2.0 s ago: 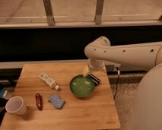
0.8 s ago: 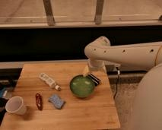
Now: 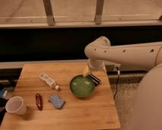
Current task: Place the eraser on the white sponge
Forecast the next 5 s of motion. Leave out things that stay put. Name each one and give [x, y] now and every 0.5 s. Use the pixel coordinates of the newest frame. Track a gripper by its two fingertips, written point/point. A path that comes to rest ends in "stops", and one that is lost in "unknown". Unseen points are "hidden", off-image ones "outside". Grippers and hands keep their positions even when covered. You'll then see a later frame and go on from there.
green bowl: [82, 86] [82, 86] [82, 86] [82, 86] [82, 86] [82, 86] [82, 86] [82, 86] [80, 87] [77, 88] [74, 90]
robot's right gripper: [85, 76]/[102, 72] [85, 76]/[102, 71] [90, 71]/[105, 65] [95, 70]/[109, 66] [95, 70]/[110, 67] [95, 73]/[110, 69] [96, 76]/[110, 73] [94, 78]/[108, 76] [92, 81]/[106, 78] [87, 81]/[101, 77] [85, 81]/[98, 76]

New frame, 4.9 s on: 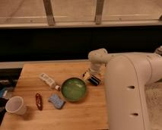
black eraser with white stripes: [92, 78] [92, 78] [92, 78] [91, 79] [91, 79] [90, 78] [91, 75] [90, 71] [84, 68] [79, 67] [79, 67]
robot's right gripper: [85, 81]/[98, 76] [85, 81]/[98, 76] [87, 79]/[99, 74] [85, 81]/[97, 77] [87, 81]/[93, 79] [90, 80]/[91, 80] [92, 76]/[93, 76] [91, 72]/[92, 72] [85, 69]/[86, 69] [80, 69]/[81, 68] [80, 69]/[81, 69]

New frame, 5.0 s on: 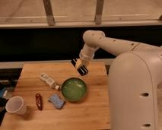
black eraser with white stripes: [79, 67] [75, 68] [70, 70] [63, 75] [62, 76] [59, 81] [53, 85] [49, 90] [51, 94] [52, 96] [53, 98]
robot's right gripper: [80, 69]/[81, 69] [77, 69]/[78, 69] [72, 71]/[73, 70] [64, 76]/[65, 76] [65, 77]/[65, 76] [61, 82]/[61, 82] [55, 86]/[56, 85] [51, 91]/[52, 91] [52, 95]/[53, 95] [53, 97]/[54, 97] [52, 100]/[56, 98]

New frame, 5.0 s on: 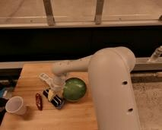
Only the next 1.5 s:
green bowl: [74, 90] [74, 90] [76, 89] [79, 87]
robot's right gripper: [52, 100]/[56, 98] [48, 102]/[60, 95] [47, 101]/[61, 94] [48, 98]/[63, 91]

